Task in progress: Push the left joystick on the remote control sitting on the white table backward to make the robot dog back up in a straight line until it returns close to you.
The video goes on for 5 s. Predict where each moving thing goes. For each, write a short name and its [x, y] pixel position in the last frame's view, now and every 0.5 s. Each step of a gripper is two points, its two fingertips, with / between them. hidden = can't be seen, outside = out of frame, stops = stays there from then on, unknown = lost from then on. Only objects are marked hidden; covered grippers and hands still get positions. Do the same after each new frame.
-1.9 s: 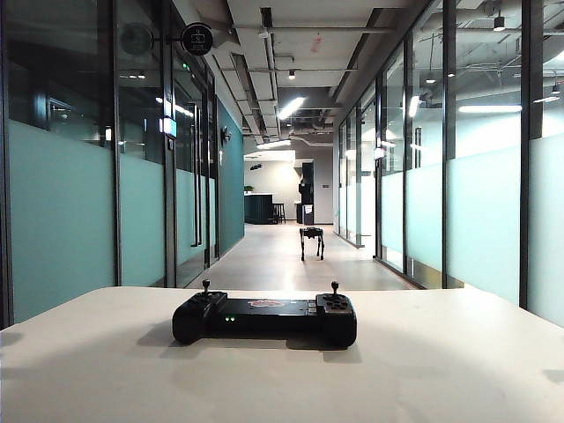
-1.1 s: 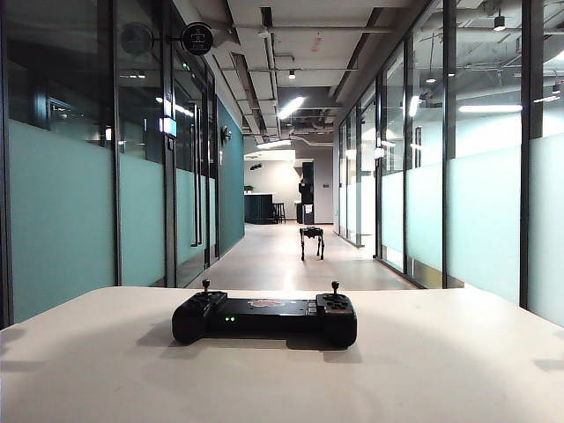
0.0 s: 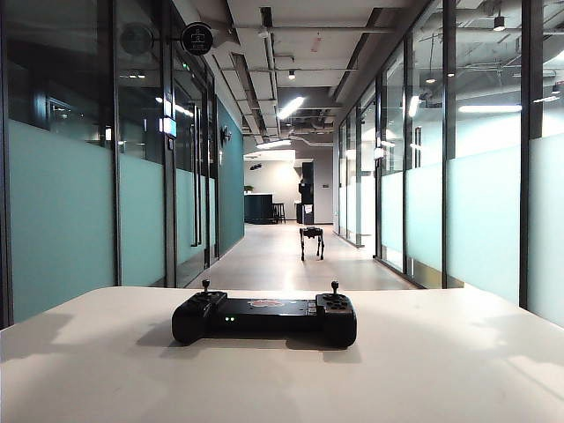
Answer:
robot's left gripper: outside [27, 142]/[27, 142] [75, 171]/[75, 171] [100, 180]/[100, 180] [106, 208]/[106, 208] [122, 215]/[122, 215] [135, 214]/[135, 214] stops
robot's right gripper: outside [517, 90]/[518, 90] [472, 130]/[474, 130] [436, 178]/[437, 178] [382, 226]/[383, 226] [348, 254]/[349, 254] [332, 275]/[376, 275] [321, 285]/[364, 285] [315, 310]/[357, 309] [322, 318]/[363, 318] [317, 319]/[354, 319]

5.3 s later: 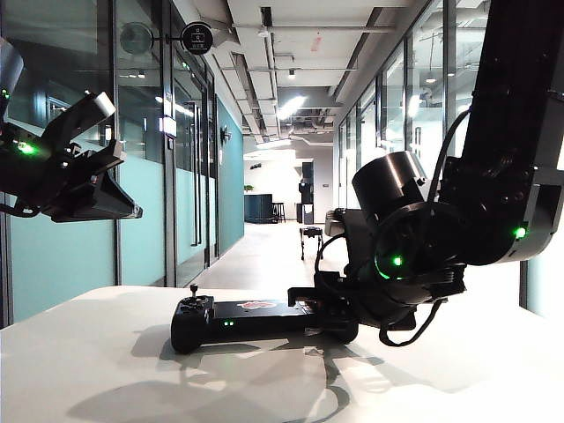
black remote control: [264, 321] [269, 319] [276, 316] stops
robot's left gripper: [138, 214]/[138, 214] [143, 213]/[143, 213] [173, 245]/[173, 245] [201, 262]/[201, 262] [224, 283]/[224, 283] [212, 273]/[212, 273] [224, 274]/[224, 274] [227, 281]/[227, 281] [229, 288]/[229, 288] [230, 286]/[230, 286] [224, 283]/[224, 283]
robot's right gripper: [323, 319]/[349, 319] [326, 316]/[352, 316] [337, 312]/[364, 312] stops

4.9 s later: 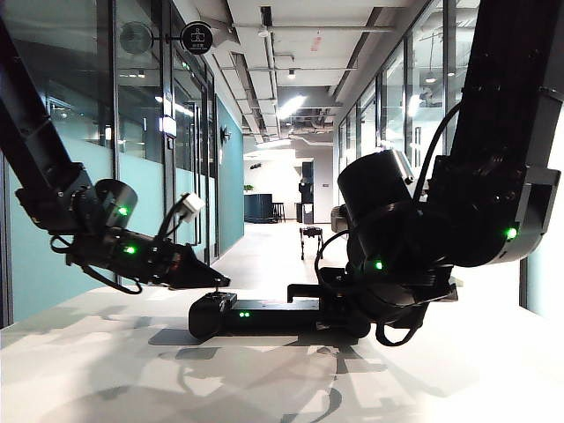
robot's left gripper: [228, 284]/[228, 284] [226, 287]/[226, 287] [230, 284]/[230, 284] [239, 282]/[239, 282] [234, 288]/[234, 288] [230, 284]/[230, 284] [233, 286]/[233, 286] [233, 288]/[233, 288] [230, 290]/[230, 290] stops

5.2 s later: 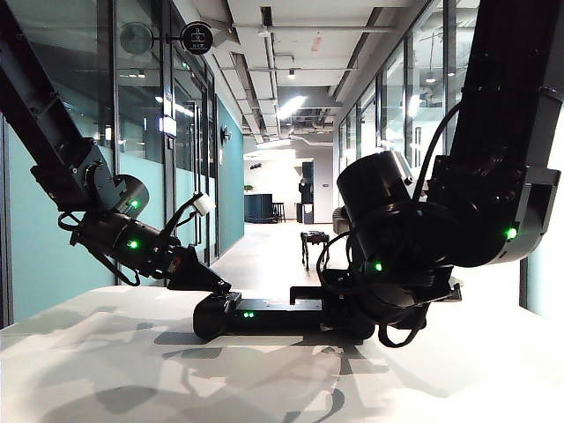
black robot dog: [316, 248] [319, 252] [323, 257] [329, 264] [336, 272] [345, 281] [355, 291] hidden hidden hidden hidden
robot's left gripper: [228, 291]/[228, 291] [228, 291]/[228, 291] [227, 291]/[227, 291] [226, 292]/[226, 292] [226, 292]/[226, 292] [226, 292]/[226, 292] [226, 292]/[226, 292] [226, 292]/[226, 292] [225, 290]/[225, 290] [203, 267]/[203, 267] [201, 207]/[201, 207]

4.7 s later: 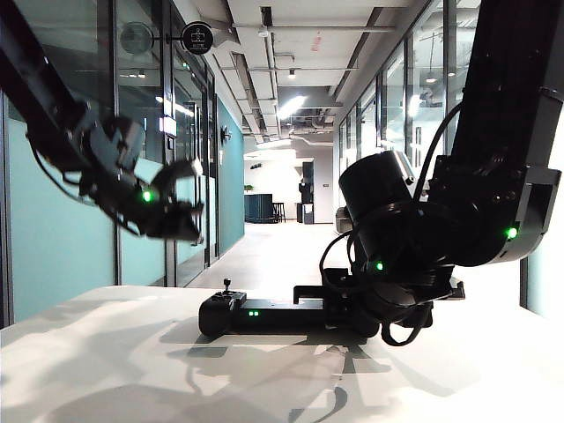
robot's left gripper: [201, 241]/[201, 241] [200, 189]/[200, 189] [196, 177]/[196, 177] [185, 150]/[185, 150] [158, 117]/[158, 117] [99, 83]/[99, 83] [30, 48]/[30, 48] outside outside outside outside
robot's right gripper: [343, 312]/[375, 312] [340, 316]/[381, 313] [343, 307]/[391, 302] [370, 255]/[385, 254] [383, 210]/[384, 210] [404, 168]/[405, 168] [412, 124]/[413, 124] [425, 105]/[426, 105] [442, 91]/[443, 91] [460, 79]/[461, 79] [478, 81]/[479, 81]

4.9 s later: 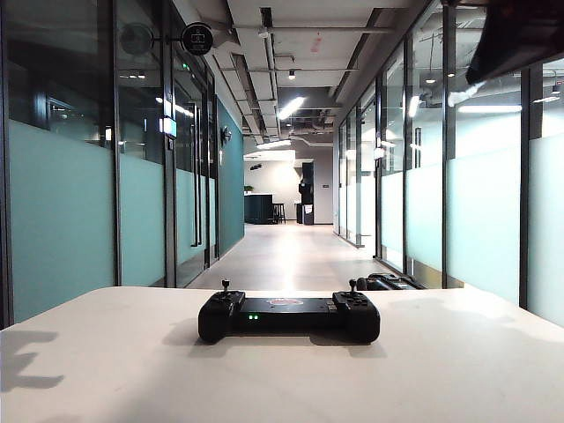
robot's right gripper: [471, 75]/[473, 75] [515, 104]/[516, 104] outside outside outside outside outside stops

